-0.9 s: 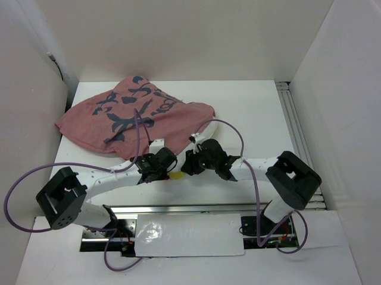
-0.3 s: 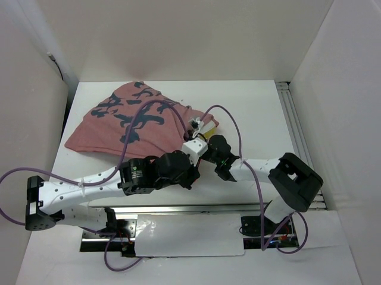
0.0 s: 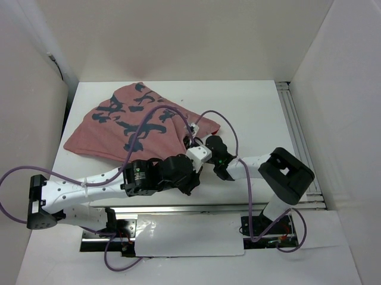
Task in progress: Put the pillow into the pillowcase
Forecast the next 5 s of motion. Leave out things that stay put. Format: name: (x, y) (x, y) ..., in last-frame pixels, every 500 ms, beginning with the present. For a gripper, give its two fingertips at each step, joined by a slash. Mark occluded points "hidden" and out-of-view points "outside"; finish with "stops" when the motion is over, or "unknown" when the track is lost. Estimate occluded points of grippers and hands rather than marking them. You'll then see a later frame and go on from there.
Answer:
red printed pillowcase: (141, 125) (142, 130) (144, 135) (144, 135) (144, 135) (144, 135) (142, 134) (141, 130) (140, 129) (143, 131) (145, 132)
robot's left gripper: (199, 182)/(200, 183) (197, 172)/(212, 186) (202, 129)/(219, 138) (200, 127)/(208, 133) (203, 125)/(209, 129) (205, 122)/(205, 122) (211, 114)/(211, 114) (219, 110)/(219, 110) (219, 109)/(219, 109) (218, 107)/(235, 117) (166, 109)/(186, 113)
robot's right gripper: (165, 157)/(166, 156) (197, 152)/(211, 151) (232, 145)/(245, 153) (232, 150)/(244, 155) (222, 152)/(233, 156) (212, 145)/(223, 149) (192, 134)/(192, 134) (178, 128)/(178, 128) (184, 126)/(190, 127) (209, 134)/(222, 139) (227, 153)/(242, 159)

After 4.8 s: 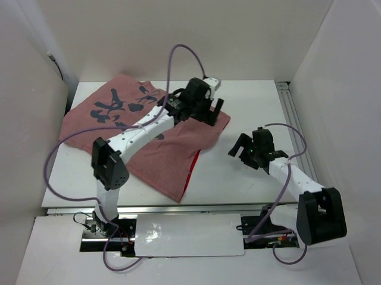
red printed pillowcase: (145, 132) (145, 132) (145, 130) (169, 124) (171, 123) (171, 123) (171, 124) (178, 128) (185, 133) (190, 141) (189, 149)
robot's left gripper: (198, 111)/(215, 119) (106, 137)/(125, 128) (101, 143)/(118, 131) (103, 150)/(119, 137) (97, 184)/(106, 166) (98, 179)/(104, 168) (103, 168)/(107, 162) (100, 155)/(100, 155) (54, 102)/(54, 102) (41, 87)/(41, 87) (96, 103)/(106, 93)
robot's right gripper: (229, 153)/(244, 162) (187, 168)/(203, 162) (171, 169)/(171, 169) (232, 136)/(246, 142) (246, 135)/(261, 143) (240, 146)/(255, 152) (236, 150)/(250, 154) (245, 140)/(245, 140) (294, 81)/(294, 81) (313, 68)/(313, 68) (250, 94)/(261, 99)

